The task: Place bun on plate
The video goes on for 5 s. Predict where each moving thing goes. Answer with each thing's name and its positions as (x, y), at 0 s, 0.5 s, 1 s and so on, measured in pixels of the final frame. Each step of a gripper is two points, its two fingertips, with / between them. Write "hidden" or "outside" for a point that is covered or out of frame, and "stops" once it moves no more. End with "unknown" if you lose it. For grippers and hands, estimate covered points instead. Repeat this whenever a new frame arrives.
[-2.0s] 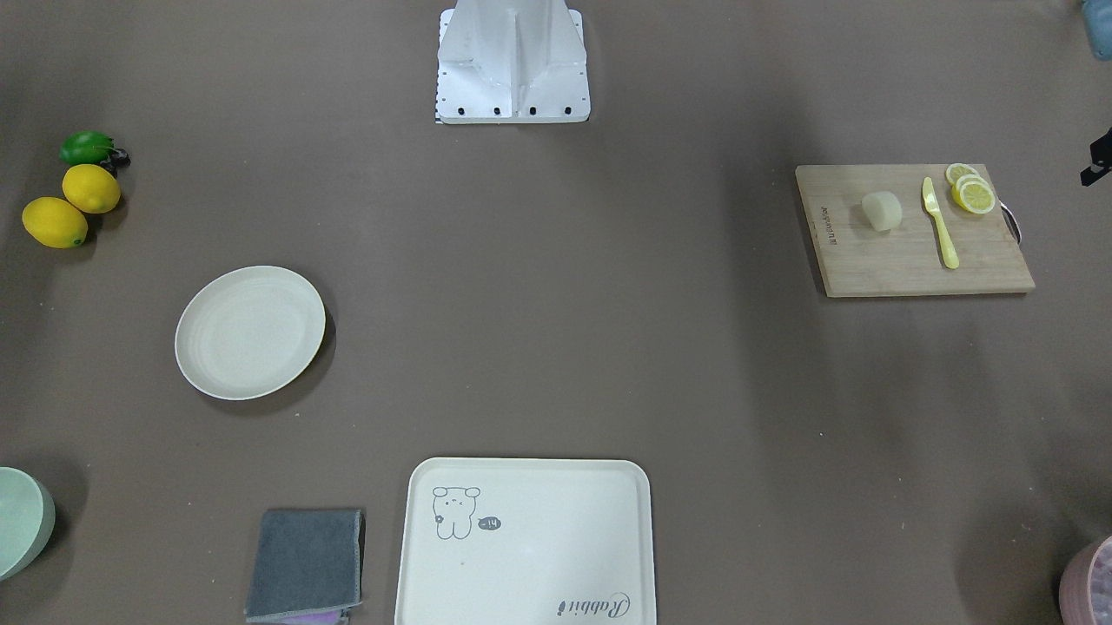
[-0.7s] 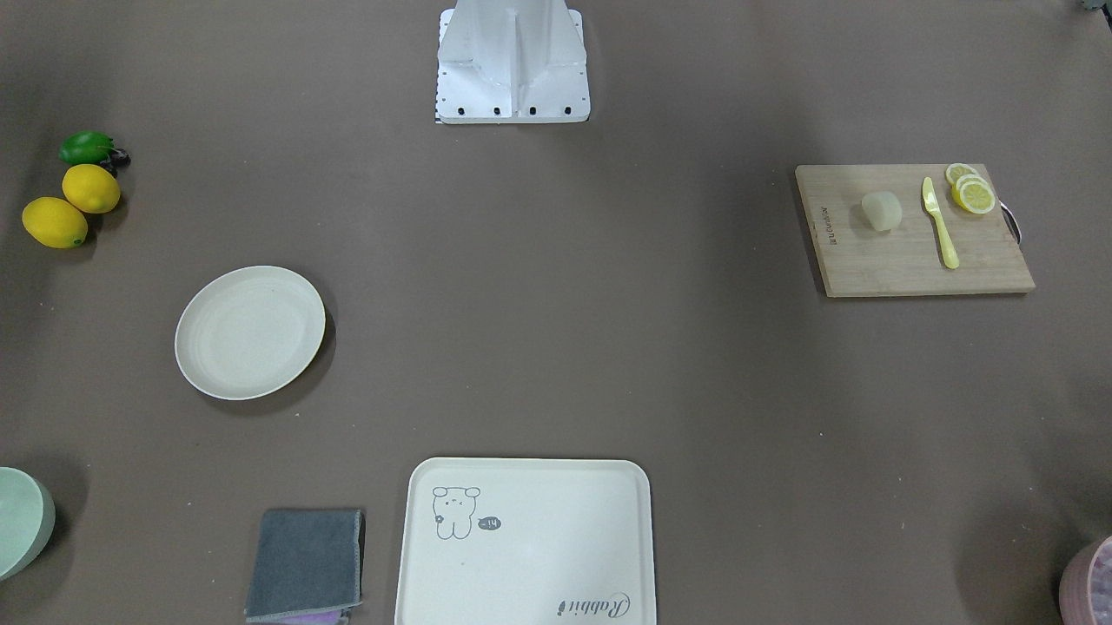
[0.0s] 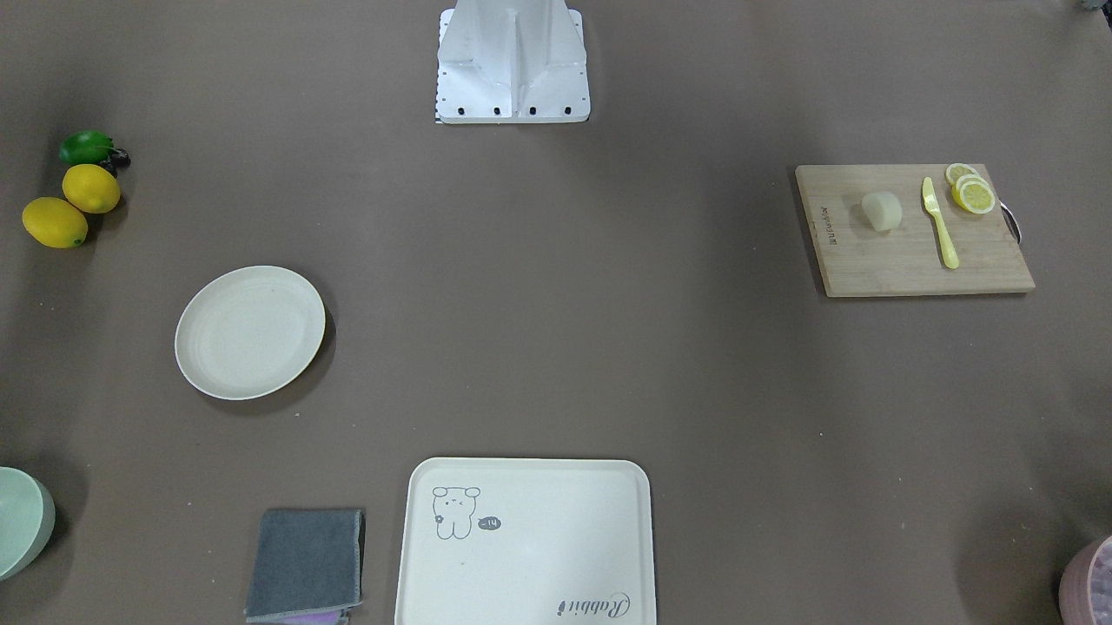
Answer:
round white plate: (250, 332) (250, 332) (250, 332) (265, 327) (294, 320) (322, 312) (415, 291) (523, 268) (540, 270) (547, 274) (553, 278)
robot's left gripper: outside/(1095, 197) (1072, 239)/(1007, 199) (1068, 240)/(1003, 200) (1067, 243)/(1003, 204) (1067, 243)/(1003, 204) (1067, 243)/(1002, 203) (1066, 243)/(1002, 203) (1066, 243)/(1002, 203) (1066, 243)/(1002, 204) (1065, 240)/(1002, 206) (1010, 240)/(950, 220)
robot's right gripper: outside (97, 290)/(32, 293) (217, 320)/(160, 321) (220, 318)/(171, 318) (207, 319)/(200, 319) (248, 304)/(245, 305) (376, 285)/(373, 285) (467, 260)/(464, 260) (499, 266)/(482, 267) (435, 270)/(374, 271) (210, 285)/(138, 294)

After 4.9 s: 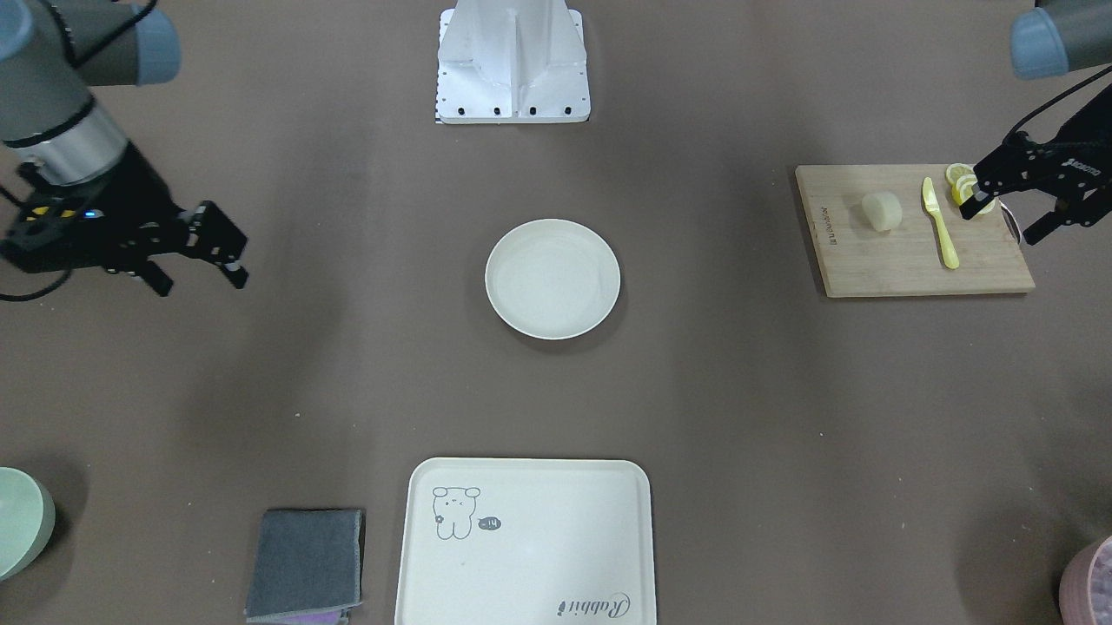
pale bun: (881, 210) (881, 210) (878, 210) (871, 211) (863, 211) (823, 223) (710, 241) (593, 255) (543, 264) (530, 271) (517, 277)
robot's left gripper: (1025, 239)/(965, 215) (966, 234)/(908, 222) (927, 212)/(874, 205) (907, 213)/(862, 208) (878, 216)/(866, 214) (823, 224)/(818, 223) (684, 255)/(679, 253) (556, 259)/(551, 258) (553, 267)/(529, 258) (570, 269)/(521, 251) (584, 248)/(529, 232)
robot's right gripper: (256, 284)/(186, 292) (10, 260)/outside outside outside outside outside outside stops

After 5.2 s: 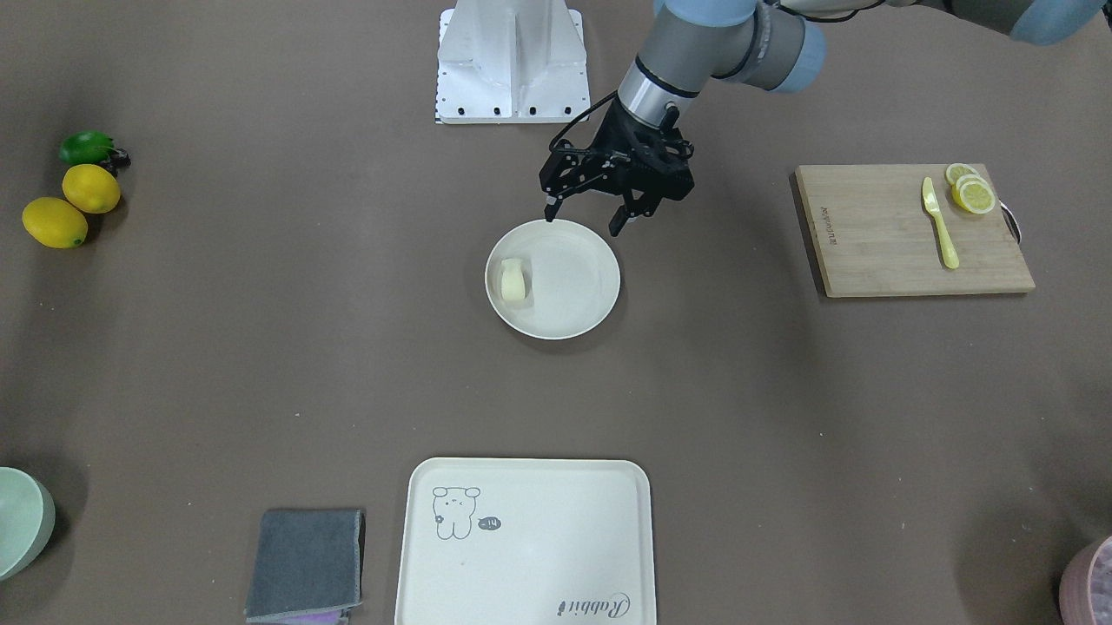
robot's left gripper: (614, 233)/(555, 218) (823, 250)/(752, 236) (1108, 251)/(1014, 233) outside outside outside outside outside stops

